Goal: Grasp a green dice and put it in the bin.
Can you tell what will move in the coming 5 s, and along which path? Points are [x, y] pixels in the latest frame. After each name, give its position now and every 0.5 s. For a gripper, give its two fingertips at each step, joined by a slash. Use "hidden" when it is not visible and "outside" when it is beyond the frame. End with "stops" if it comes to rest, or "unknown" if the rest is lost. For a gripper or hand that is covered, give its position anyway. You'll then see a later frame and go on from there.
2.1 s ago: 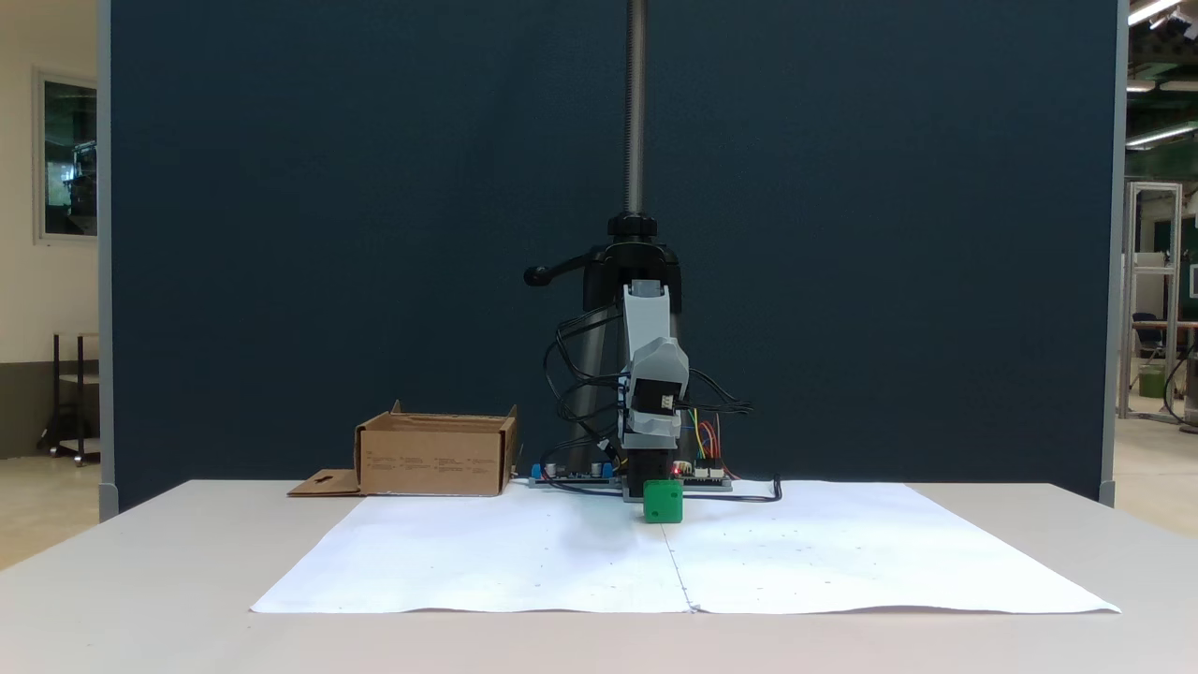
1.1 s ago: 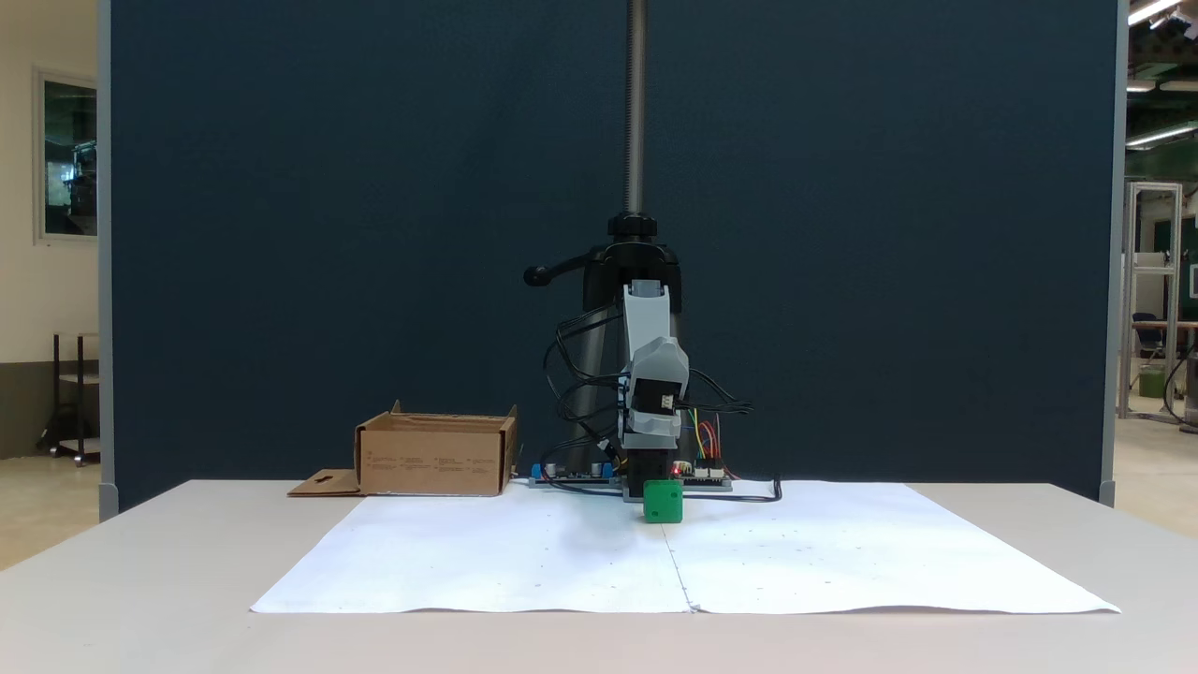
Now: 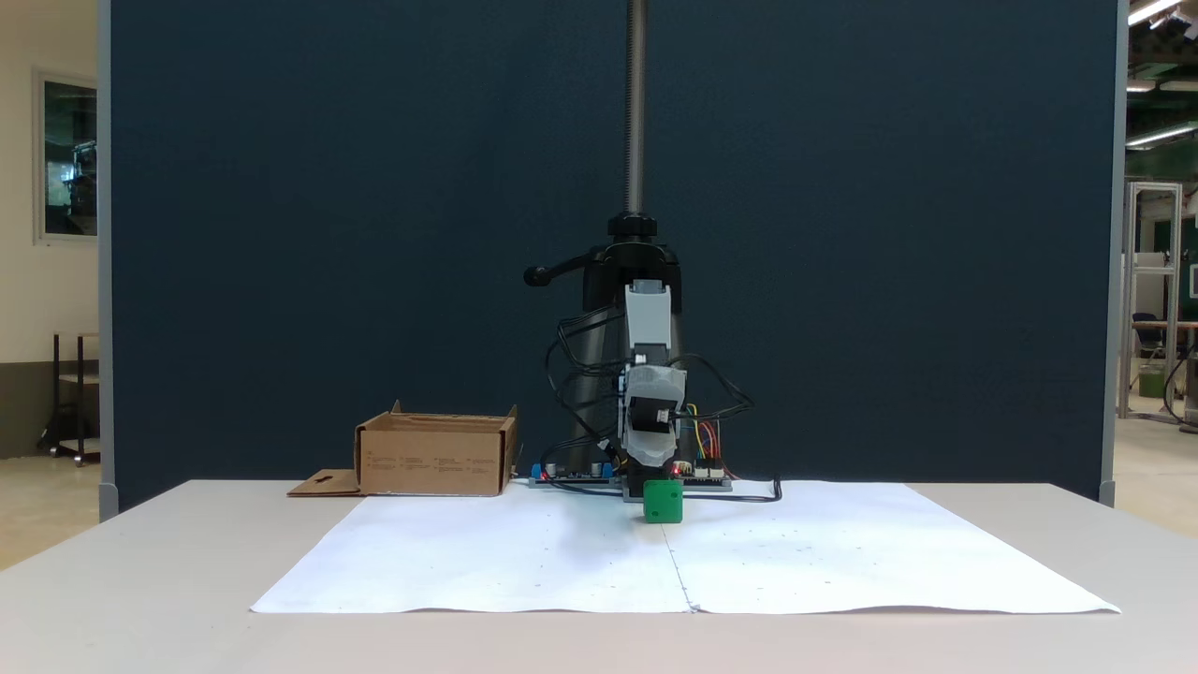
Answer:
gripper: [665, 378]/[661, 439] [665, 411]/[659, 453] [654, 404]/[659, 430] [669, 412]/[670, 428] [675, 426]/[668, 434] [670, 447]/[662, 443] [669, 461]/[660, 451] [668, 470]/[661, 459] [667, 482]/[665, 474] [670, 494]/[667, 487] [670, 502]/[667, 497]

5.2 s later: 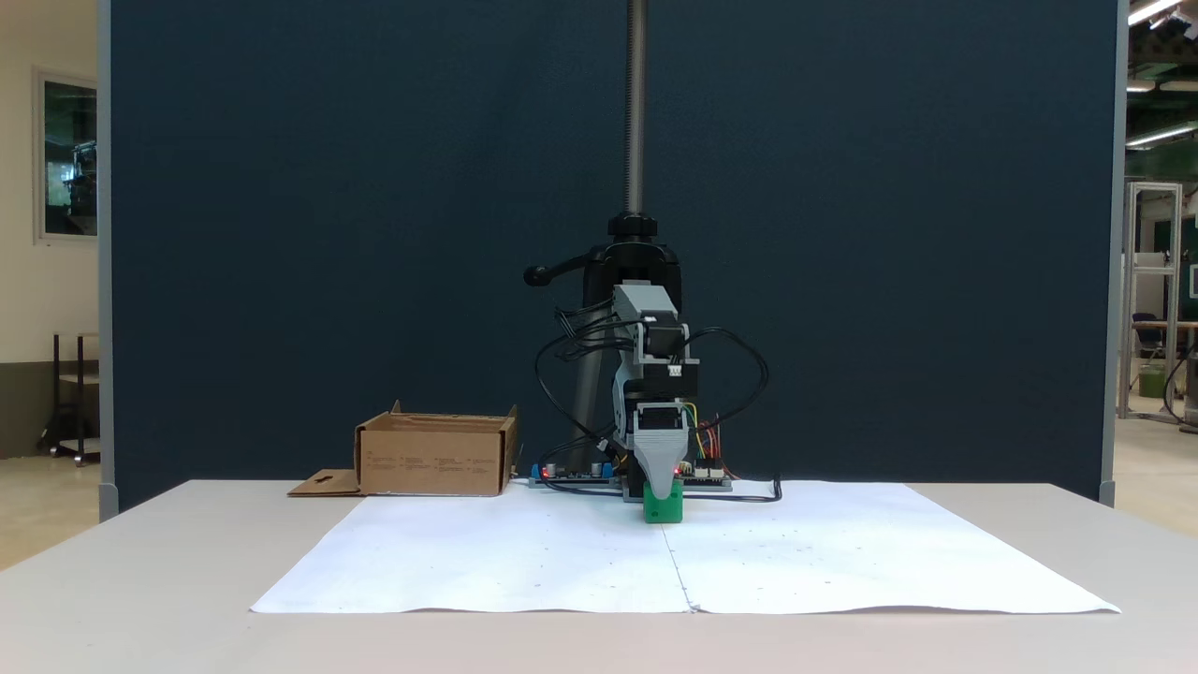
green dice: [663, 502] [663, 502] [663, 502] [663, 499] [643, 464] [455, 328] [439, 353] hidden hidden hidden hidden
gripper: [671, 508]/[668, 505] [670, 515]/[667, 511] [669, 520]/[667, 517] [669, 523]/[667, 521] [659, 502]/[662, 510] [398, 311]/[414, 340] [372, 340]/[387, 362] [418, 401]/[439, 413] [397, 408]/[436, 427] [405, 309]/[439, 348] [536, 255]/[550, 313]

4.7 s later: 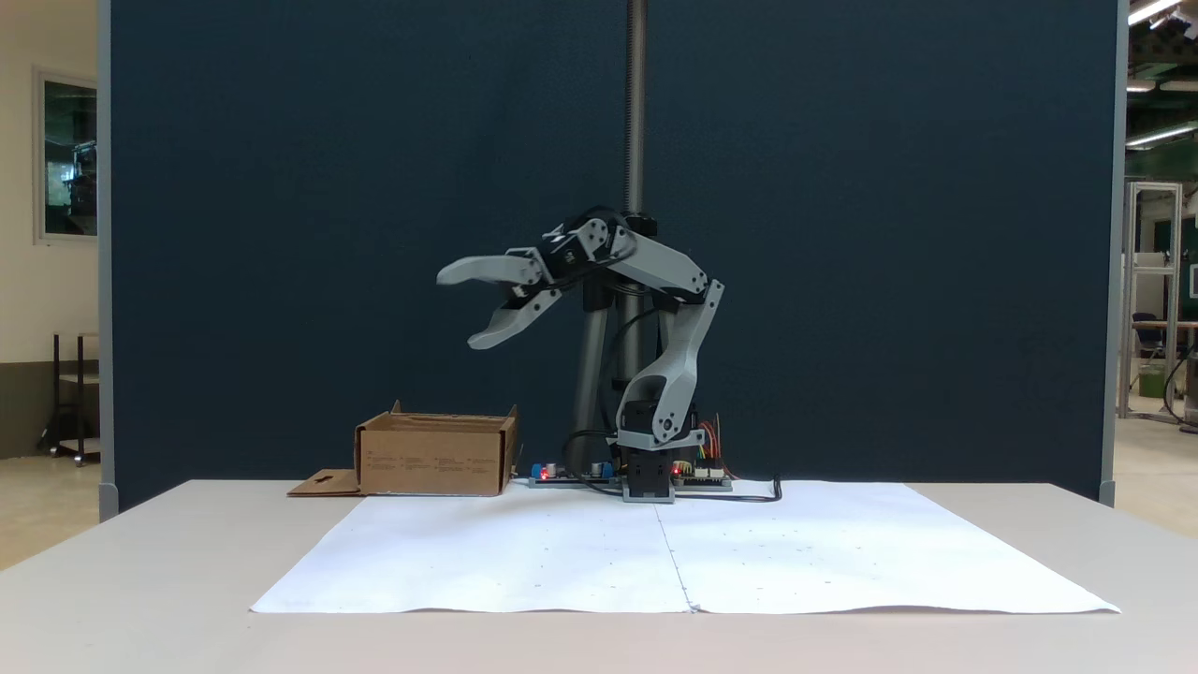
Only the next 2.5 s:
gripper: [433, 274]/[461, 325] [609, 256]/[614, 315] [673, 418]/[668, 462] [669, 476]/[665, 518] [670, 421]/[667, 476] [666, 370]/[665, 430]

